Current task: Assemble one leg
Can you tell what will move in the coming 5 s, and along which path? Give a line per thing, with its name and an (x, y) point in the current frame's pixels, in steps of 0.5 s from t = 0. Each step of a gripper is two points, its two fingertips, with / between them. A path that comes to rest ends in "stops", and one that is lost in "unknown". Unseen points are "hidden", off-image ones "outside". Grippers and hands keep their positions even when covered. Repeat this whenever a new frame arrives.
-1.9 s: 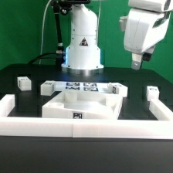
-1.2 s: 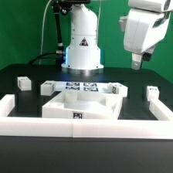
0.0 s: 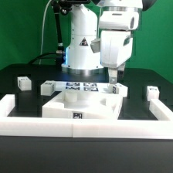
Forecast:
white square tabletop: (84, 106) (84, 106) (84, 106) (84, 106) (82, 106) (90, 107) (96, 108) (110, 109) (122, 110) stops
gripper: (114, 83)/(119, 78) (105, 93)/(109, 87) (94, 105)/(100, 98) (95, 104)/(99, 100) (97, 102)/(97, 102) (98, 102)/(98, 101) (102, 102)/(102, 101) (112, 103)/(112, 102) (124, 104)/(124, 104) (125, 107)/(122, 101) (125, 109)/(122, 100)

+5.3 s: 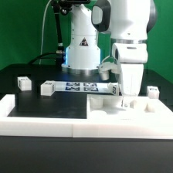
gripper: (127, 103)/(124, 95) (131, 84)/(131, 79) (126, 85)/(138, 81) (137, 87)/(158, 84) (141, 87)/(165, 86) (145, 87)/(168, 86) (141, 87)/(164, 88) (143, 88)/(167, 89) (141, 94)/(164, 96) (141, 96)/(163, 97) (147, 96)/(157, 97)

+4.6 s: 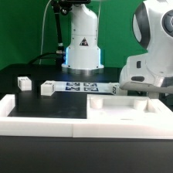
white table leg with tags: (153, 93) (152, 93) (152, 87) (154, 81) (154, 69) (153, 70) (153, 70) (152, 73) (151, 76) (150, 79) (152, 85)
gripper: (143, 96)/(161, 97) (147, 96)/(157, 97) (147, 92)/(157, 92) (150, 76)/(161, 76) (148, 71)/(159, 70) (149, 63)/(161, 63) (150, 68)/(161, 67) (148, 70)/(159, 69) (145, 71)/(156, 71) (146, 74)/(158, 74) (149, 81)/(161, 80)

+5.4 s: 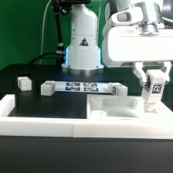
white table leg with tags: (154, 89) (154, 93) (155, 97) (155, 99) stops
gripper: (149, 84)/(161, 84) (149, 87)/(162, 86) (152, 93)/(164, 92) (149, 95)/(162, 94) (144, 95)/(163, 94) (140, 96)/(167, 94) (142, 86)/(169, 84) (139, 91)/(167, 87) (142, 90)/(164, 87) (146, 90)/(159, 88) (147, 89)/(161, 90)

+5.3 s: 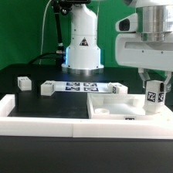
gripper: (150, 89)/(162, 91) (153, 88)/(163, 91) (143, 88)/(171, 91) (143, 89)/outside (143, 90)/(167, 89) (149, 90)/(161, 89) (149, 89)/(162, 91) (152, 89)/(162, 92) (147, 89)/(168, 93) (144, 89)/outside (145, 91)/outside

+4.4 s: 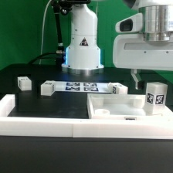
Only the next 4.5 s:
gripper: (144, 89)/outside (145, 90)/outside (144, 91)/(171, 91) (152, 92)/(165, 92) (150, 91)/(164, 92) (150, 91)/(162, 94) (152, 91)/(161, 94) (144, 90)/(170, 94) (143, 92)/outside (145, 92)/outside

